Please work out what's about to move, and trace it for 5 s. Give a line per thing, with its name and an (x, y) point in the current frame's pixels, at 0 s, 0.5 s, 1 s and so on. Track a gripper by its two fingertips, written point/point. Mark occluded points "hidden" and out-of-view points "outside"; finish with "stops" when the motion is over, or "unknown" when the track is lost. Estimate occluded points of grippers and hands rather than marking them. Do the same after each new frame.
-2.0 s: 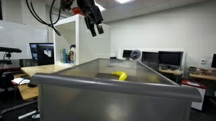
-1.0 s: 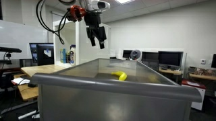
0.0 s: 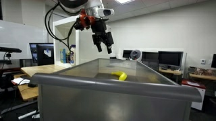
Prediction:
gripper: (110, 53)/(101, 52) (112, 60)/(103, 59) (104, 63)/(95, 60) (109, 63)/(98, 61) (111, 62)/(99, 59) (113, 62)/(100, 59) (113, 62)/(100, 59) (117, 61)/(103, 61) (120, 66)/(106, 67) (119, 69)/(105, 68) (122, 70)/(108, 69)

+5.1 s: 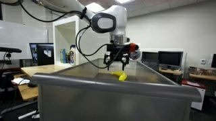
yellow banana: (120, 75) (120, 75) (121, 75) (119, 75) (119, 76) (117, 75) (114, 73) (110, 64) (109, 57) (107, 51) (99, 49)
gripper: (122, 70)/(109, 70) (124, 73)/(110, 73) (126, 73)/(112, 74) (126, 75)/(113, 76) (125, 77)/(115, 78) (123, 77)/(117, 77) (120, 75)/(114, 75) (116, 68)/(111, 66) (117, 60)/(112, 59) (116, 54)/(111, 53) (108, 52)/(104, 50)

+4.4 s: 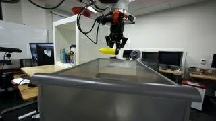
yellow banana: (108, 51) (101, 50) (93, 48) (84, 50) (79, 50) (75, 49) (71, 48) (65, 49) (60, 51) (59, 54) (60, 56)
gripper: (116, 55)/(111, 54) (110, 52)/(106, 51) (101, 52)/(97, 50) (92, 54)/(88, 52) (87, 55)/(83, 53) (83, 53)/(79, 52) (79, 52)/(75, 50) (74, 53)/(69, 52) (69, 55)/(64, 53) (65, 58)/(60, 56) (67, 59)/(62, 58)

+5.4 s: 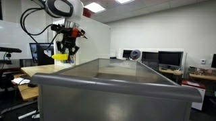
yellow banana: (61, 57) (63, 60) (65, 63) hidden hidden hidden hidden hidden hidden hidden hidden
gray plastic bin: (115, 92) (115, 92) (115, 92) (115, 92) (115, 92) (116, 92) (116, 92) (116, 93) (118, 93) (122, 94) (124, 95)
gripper: (68, 60)/(63, 59) (67, 62)/(62, 60) (72, 65)/(67, 64) (82, 70)/(77, 69) (87, 72)/(82, 72) (83, 73)/(77, 72) (83, 73)/(78, 72) (86, 76)/(81, 75) (89, 73)/(79, 72) (91, 71)/(80, 68) (90, 75)/(79, 72)

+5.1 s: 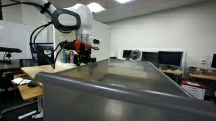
yellow banana: hidden hidden hidden hidden hidden hidden hidden (64, 70) (61, 69) (58, 69) (56, 69)
gripper: (90, 75)/(79, 72) (87, 75)/(76, 73) (83, 76)/(71, 75) (84, 77)/(72, 76) (81, 79)/(74, 79) (79, 79)/(74, 78) (78, 77)/(72, 77) (74, 74)/(68, 74) (70, 72)/(64, 73) (68, 72)/(62, 72) (67, 71)/(61, 72)

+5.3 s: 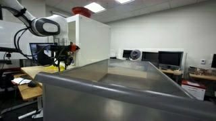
gripper: (65, 71)/(60, 72) (64, 71)/(59, 72) (63, 72)/(58, 72) (63, 72)/(56, 73) (67, 70)/(54, 70) (69, 65)/(54, 64) (73, 62)/(60, 61) (76, 64)/(66, 61) (75, 66)/(67, 63) (73, 68)/(65, 65) (72, 68)/(65, 65)

